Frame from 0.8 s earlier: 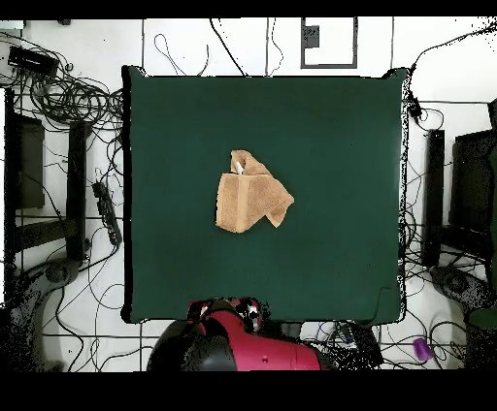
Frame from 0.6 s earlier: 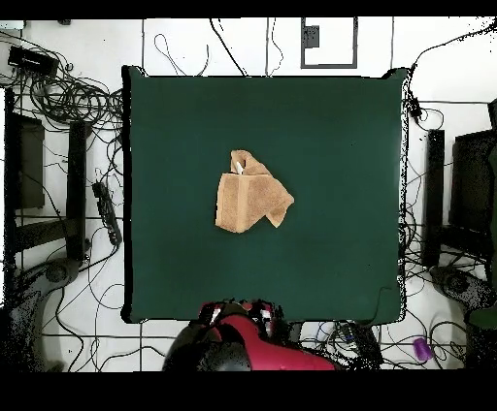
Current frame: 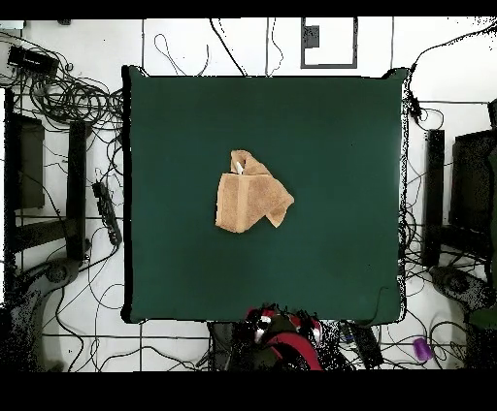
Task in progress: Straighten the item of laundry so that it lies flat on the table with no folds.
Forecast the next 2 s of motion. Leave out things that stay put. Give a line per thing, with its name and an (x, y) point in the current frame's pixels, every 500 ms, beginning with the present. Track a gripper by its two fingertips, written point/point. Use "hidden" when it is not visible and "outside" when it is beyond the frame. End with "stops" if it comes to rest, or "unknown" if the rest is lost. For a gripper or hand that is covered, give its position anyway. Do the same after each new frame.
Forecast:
gripper: (284, 304)/(305, 310) (292, 298)/(312, 304) (291, 292)/(311, 298) (287, 289)/(306, 295) (285, 283)/(302, 288)

